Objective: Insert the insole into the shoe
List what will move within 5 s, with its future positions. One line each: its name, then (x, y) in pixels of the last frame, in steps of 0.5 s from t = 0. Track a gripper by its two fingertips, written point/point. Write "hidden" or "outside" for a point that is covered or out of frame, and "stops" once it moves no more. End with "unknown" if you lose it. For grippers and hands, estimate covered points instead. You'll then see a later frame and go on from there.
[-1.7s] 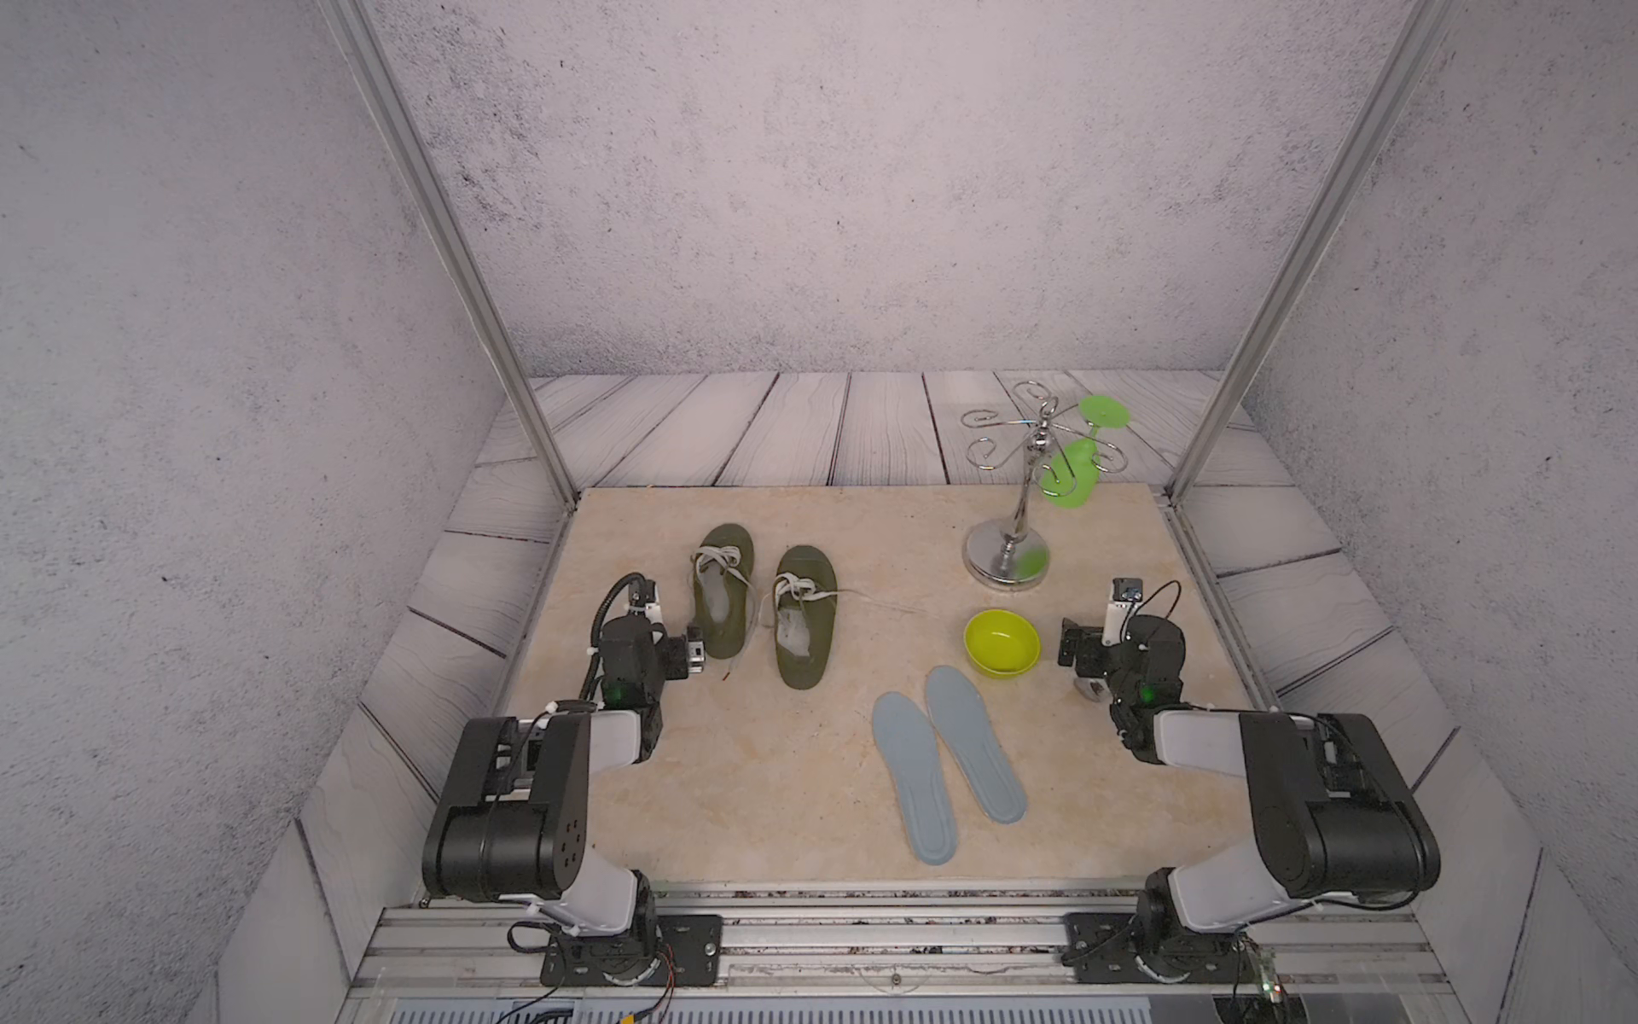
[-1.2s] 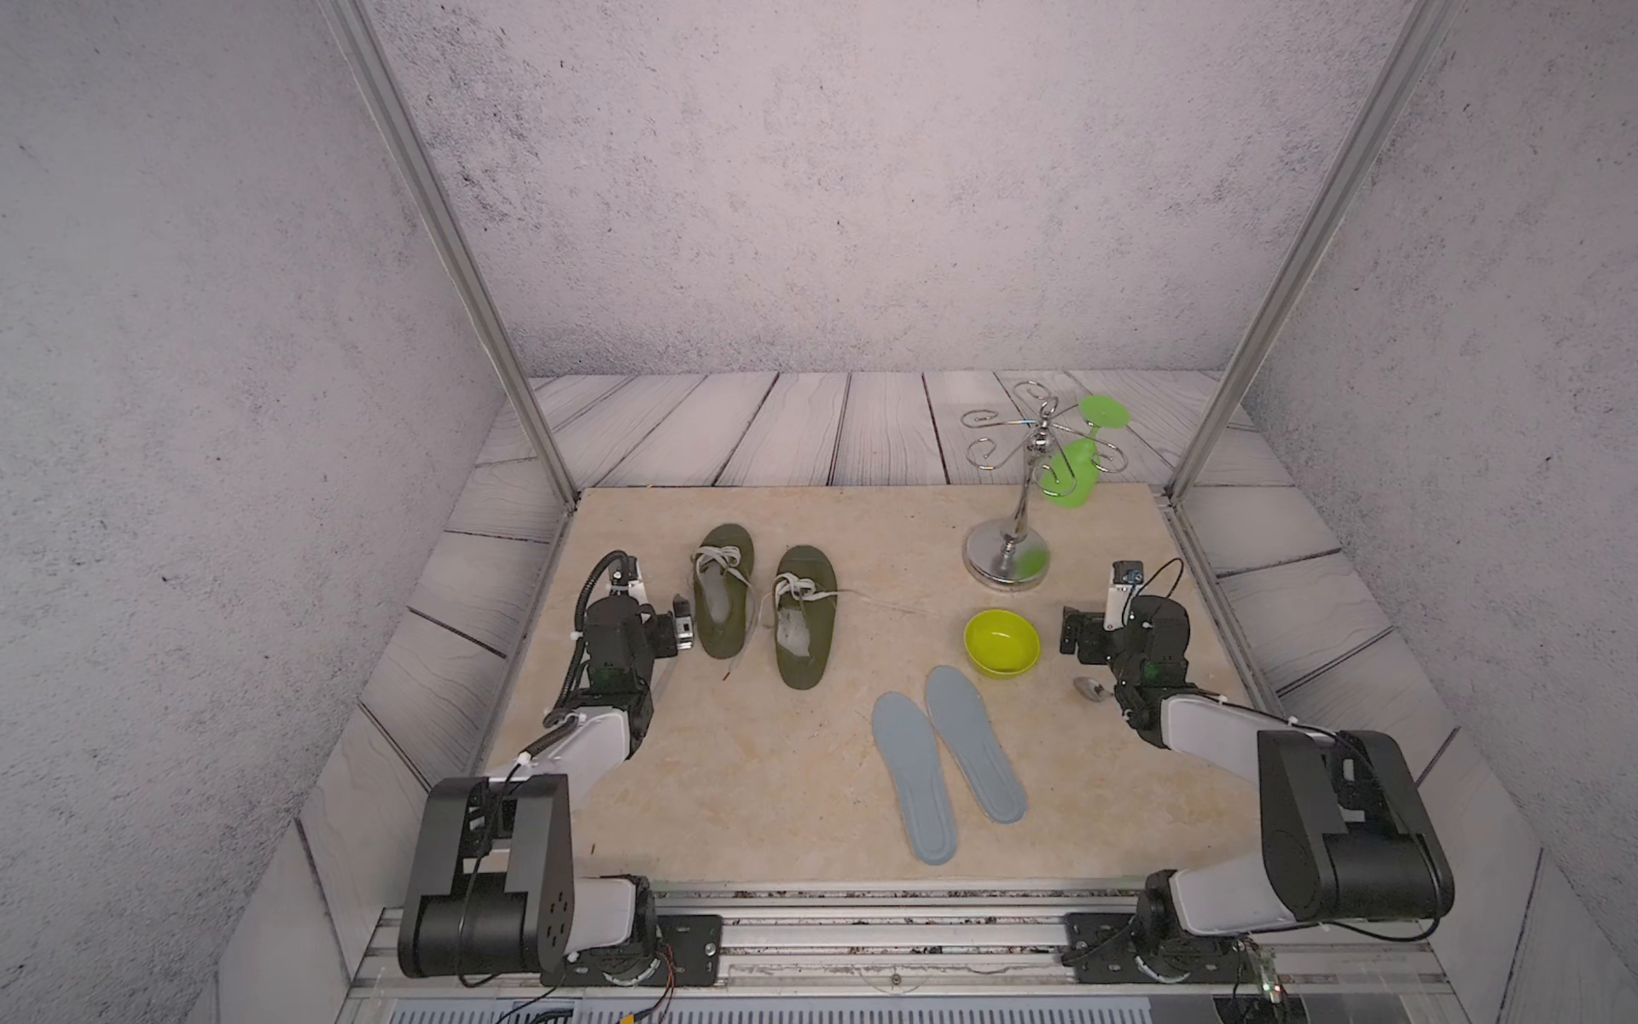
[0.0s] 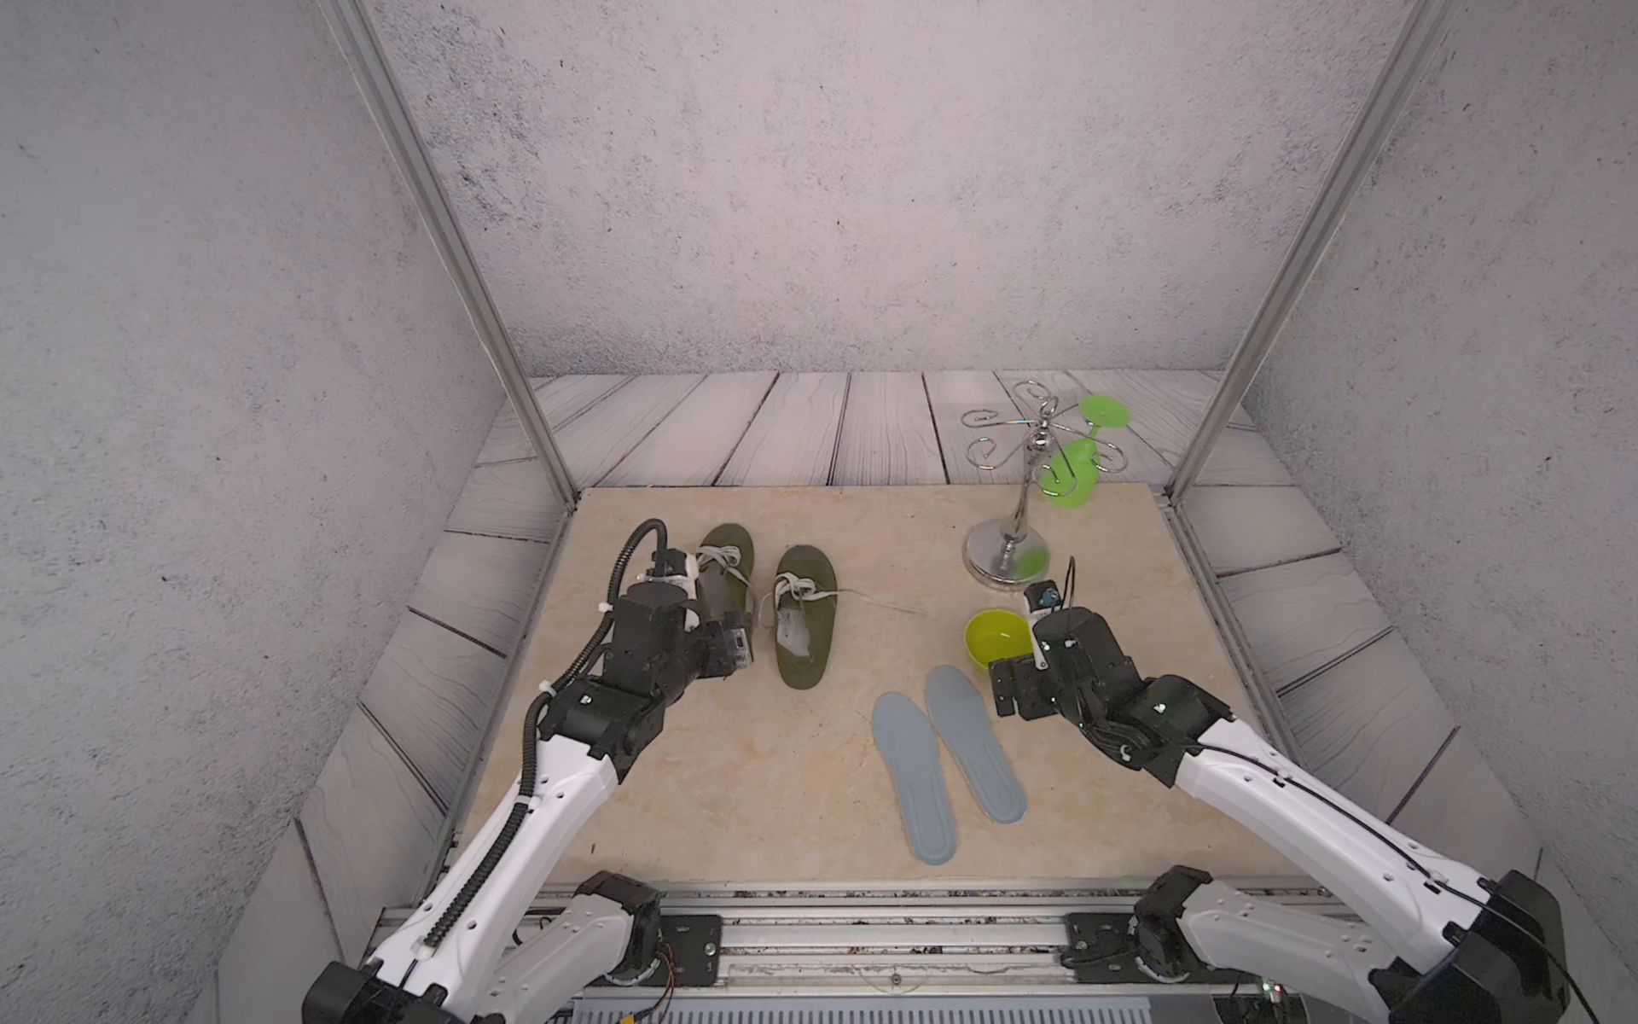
robot's left gripper: (692, 626)/(748, 618) (773, 694)/(820, 685) (816, 716)/(857, 708) (833, 726)/(870, 717) (850, 734)/(882, 725) (839, 683)/(883, 677) (859, 684)/(901, 676) (867, 696)/(907, 687) stops
robot's right gripper: (995, 669)/(1063, 655) (985, 713)/(1049, 697) (982, 723)/(1046, 708) (980, 728)/(1043, 711) (978, 731)/(1041, 714) (979, 742)/(1038, 727) (991, 754)/(1025, 747) (990, 764)/(1009, 760) (991, 763)/(998, 761) (991, 759)/(991, 759) (989, 740)/(989, 740)

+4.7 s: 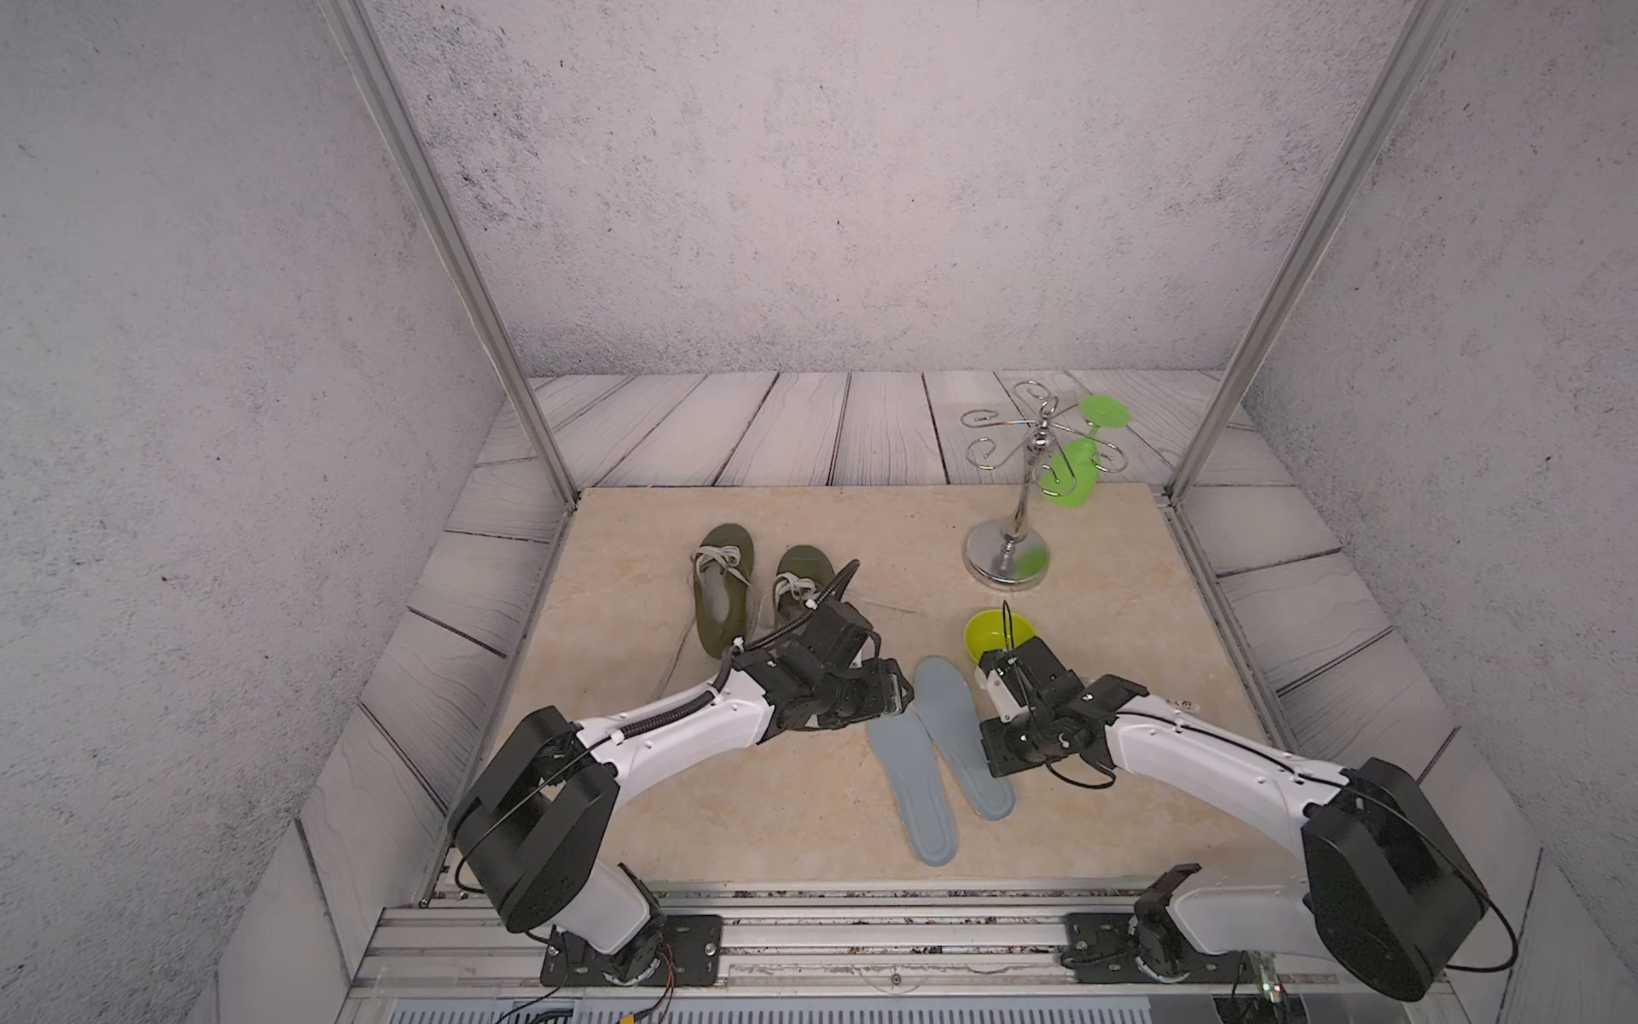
blue-gray insole: (962, 735) (957, 714) (944, 689) (927, 672) (914, 666) (906, 667) (904, 664) (911, 650) stops
robot's left gripper: (872, 703)/(910, 693) (872, 695)/(909, 684) (862, 681)/(897, 667) (846, 667)/(877, 651) (859, 671)/(887, 657) (876, 664)/(896, 653) (888, 653)/(889, 652) (891, 642)/(892, 641) stops
robot's right gripper: (991, 752)/(991, 752) (987, 731)/(987, 731) (972, 707)/(972, 707) (956, 690)/(956, 690) (942, 684)/(942, 683) (932, 688)/(933, 688) (913, 692)/(947, 682) (925, 677)/(978, 648) (917, 680)/(967, 644) (899, 678)/(946, 646) (906, 681)/(941, 660)

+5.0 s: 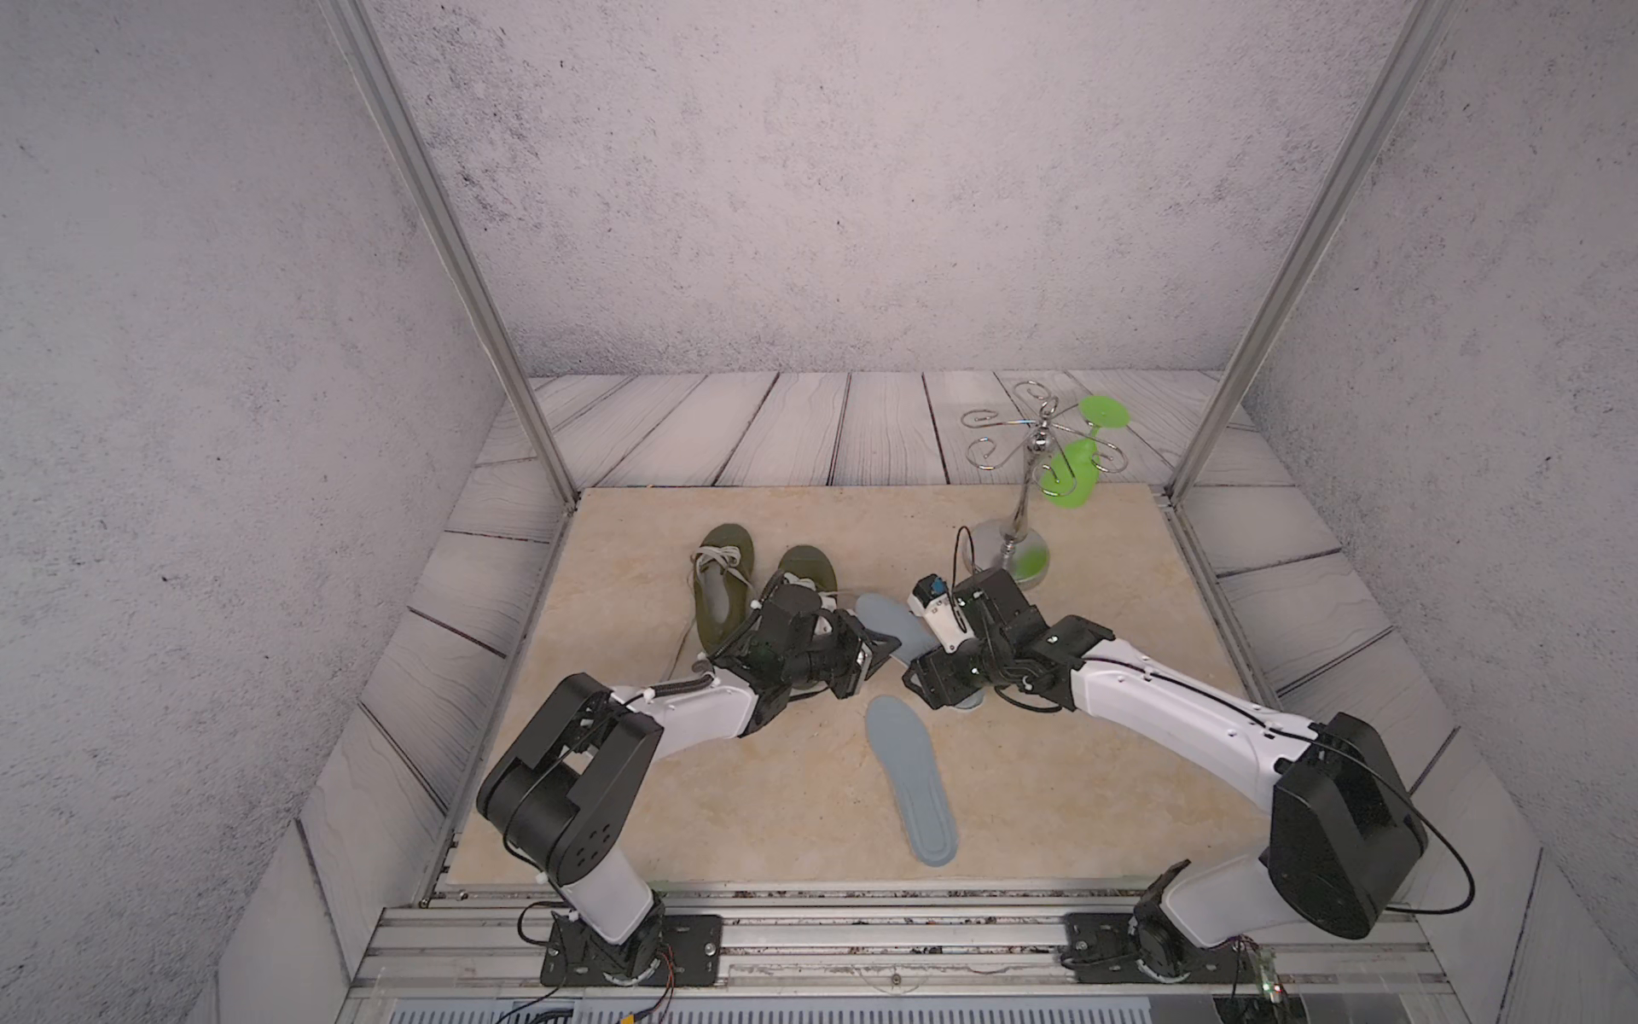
olive green shoe: (724, 589) (724, 589) (724, 589) (724, 589) (724, 589) (724, 589) (724, 589) (724, 589) (723, 590) (722, 602) (725, 629)
robot's left gripper: (897, 643)/(898, 642) (896, 655)/(902, 637) (857, 621)/(876, 599) (753, 576)/(786, 576) (712, 581)/(732, 596) (690, 583)/(699, 597) (691, 566)/(698, 579) (710, 570)/(715, 581) (717, 560)/(721, 571) (722, 567)/(722, 567) (713, 600)/(713, 600)
robot's right gripper: (906, 681)/(941, 660) (916, 679)/(936, 668) (929, 684)/(948, 673) (946, 680)/(965, 669) (948, 683)/(967, 672) (935, 672)/(953, 661) (924, 656)/(942, 646) stops

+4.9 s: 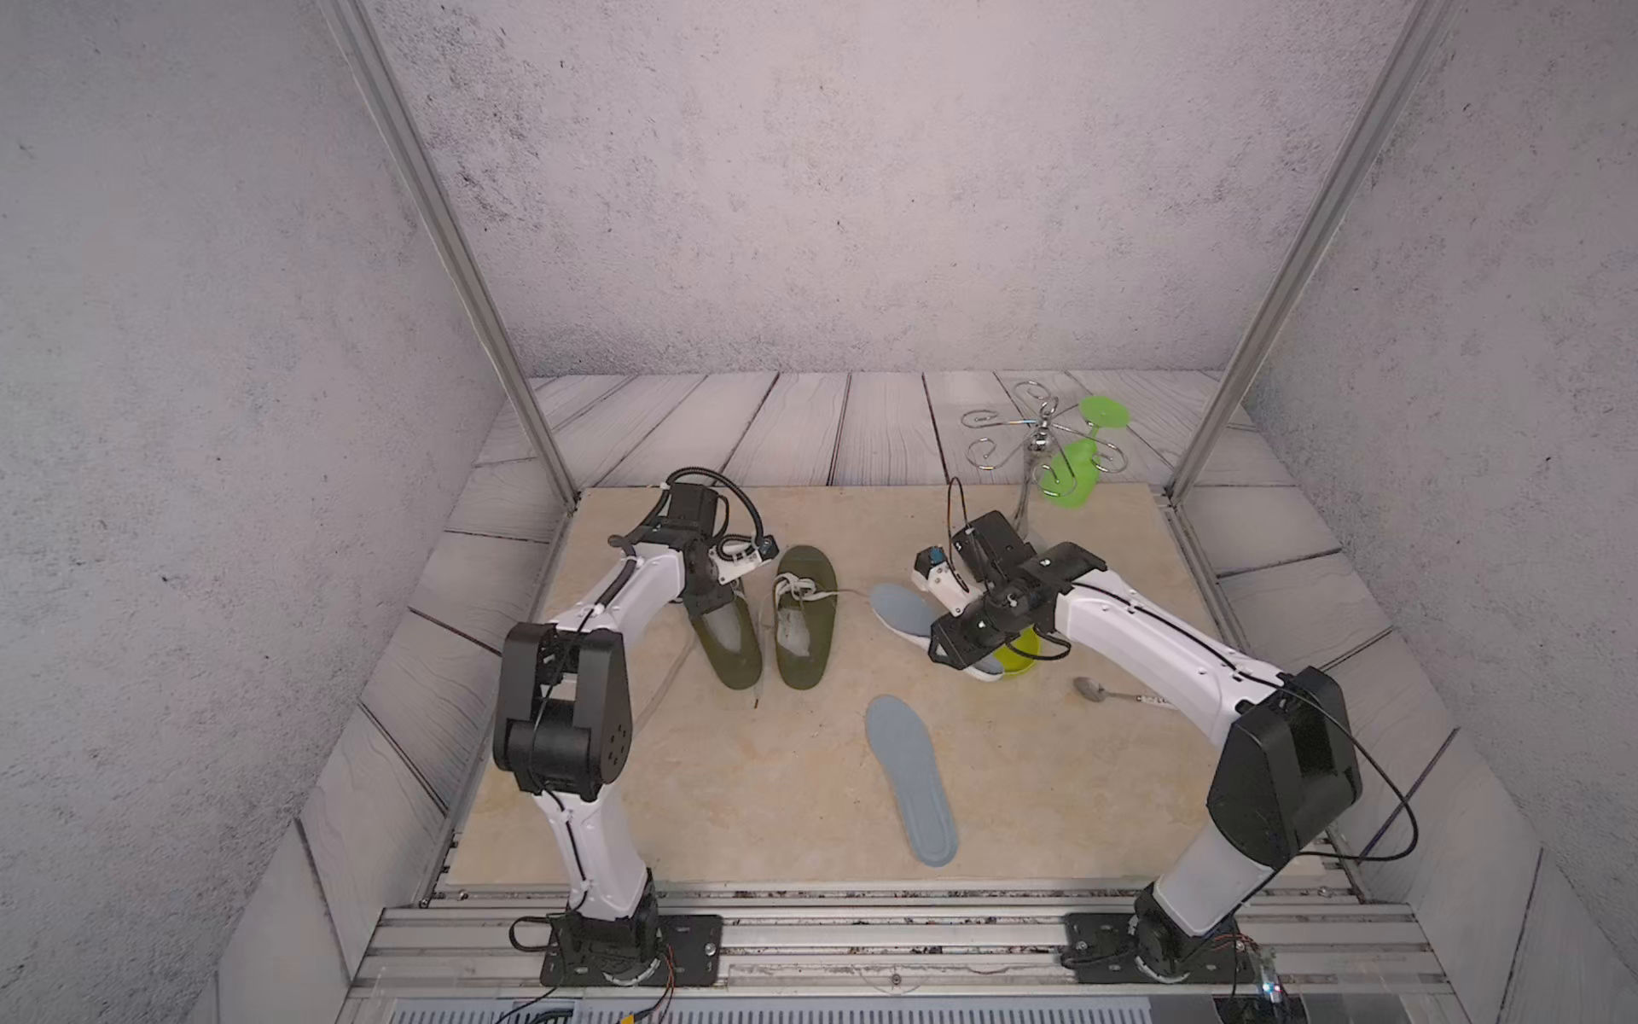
blue-gray insole: (934, 630) (941, 645) (947, 660) (916, 678) (889, 706) (870, 728) (860, 732) (853, 728) (845, 724) (838, 719) (834, 716)
olive green shoe: (722, 622) (738, 657) (755, 691) (768, 709) (779, 715) (788, 720) (792, 720) stops
robot's left gripper: (714, 586)/(714, 586) (742, 650)/(742, 650) (750, 652)/(750, 653) (760, 678)/(761, 678) (774, 683)/(774, 683) (778, 691)/(778, 691) stops
robot's right gripper: (933, 656)/(950, 645) (944, 666)/(961, 655) (945, 692)/(961, 681) (917, 710)/(932, 697) (887, 732)/(901, 719) (878, 757)/(892, 744) (863, 769)/(876, 758) (854, 771)/(867, 760) (844, 750)/(857, 740) (844, 741)/(855, 730) (840, 737)/(851, 726)

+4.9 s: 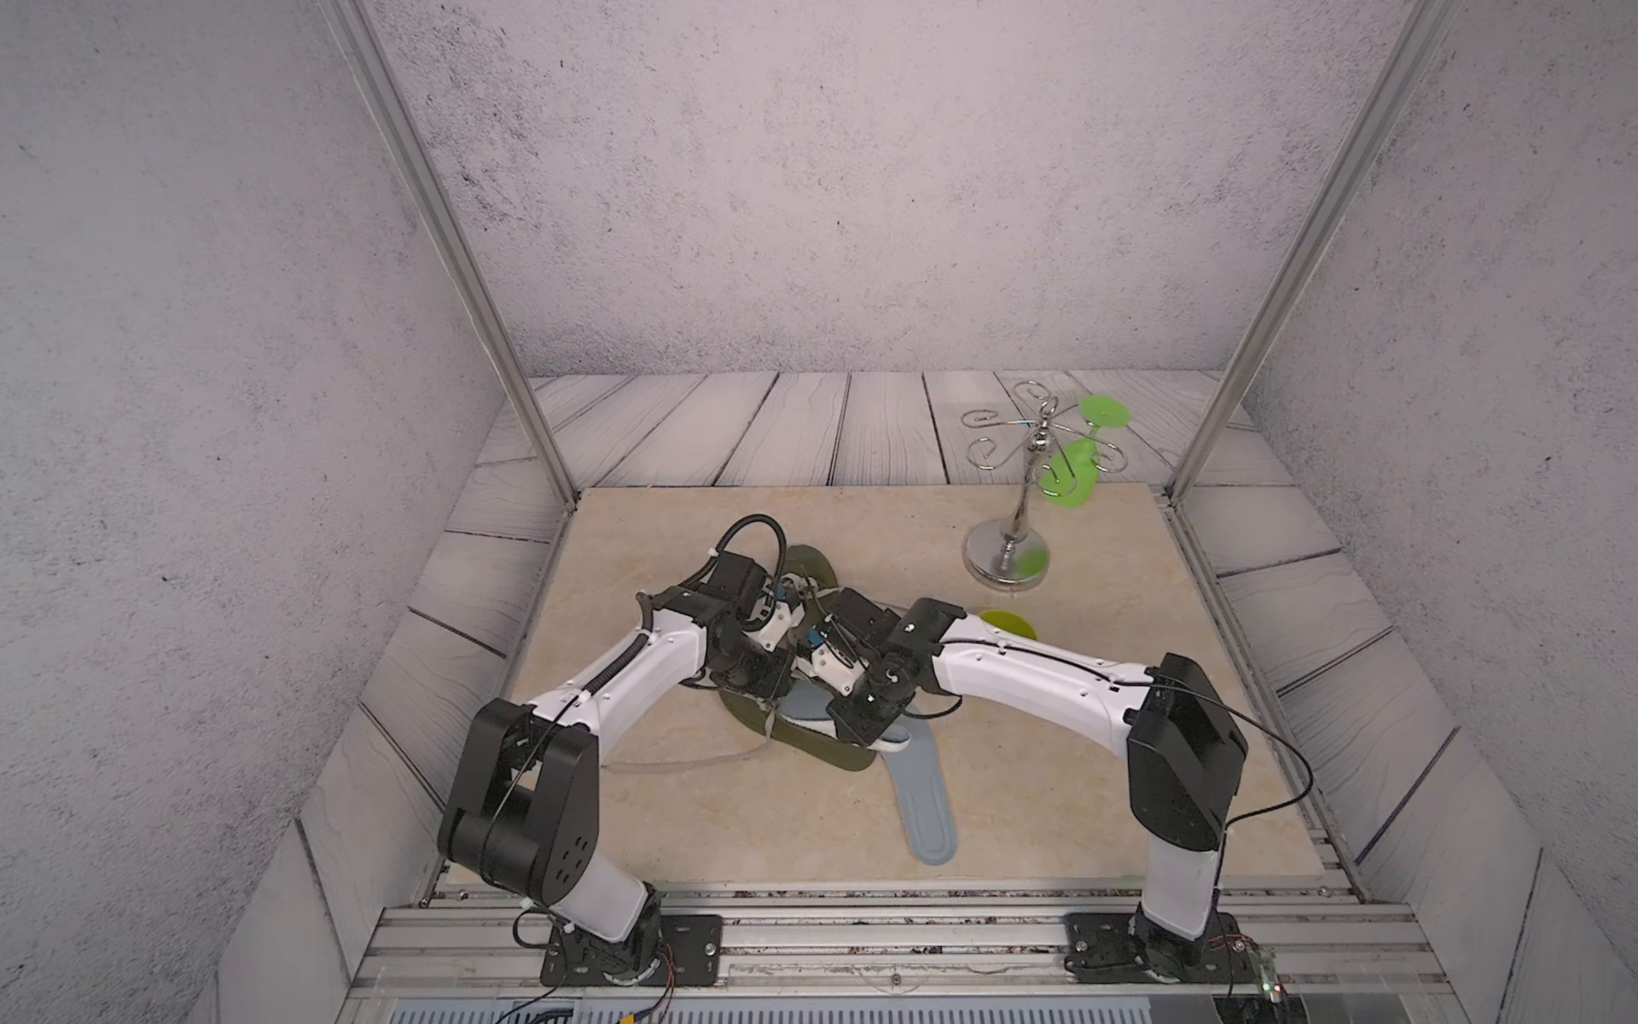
blue-gray insole: (834, 717) (832, 714) (825, 711) (817, 708) (812, 707) stops
robot's right gripper: (841, 737)/(852, 726) (840, 736)/(850, 725) (834, 728)/(842, 717) (825, 724)/(833, 713) (821, 721)/(828, 710) (813, 716)/(822, 704) (805, 715)/(814, 704) (795, 715)/(807, 703) (786, 720)/(807, 698) (789, 718)/(816, 688) (811, 725)/(835, 696)

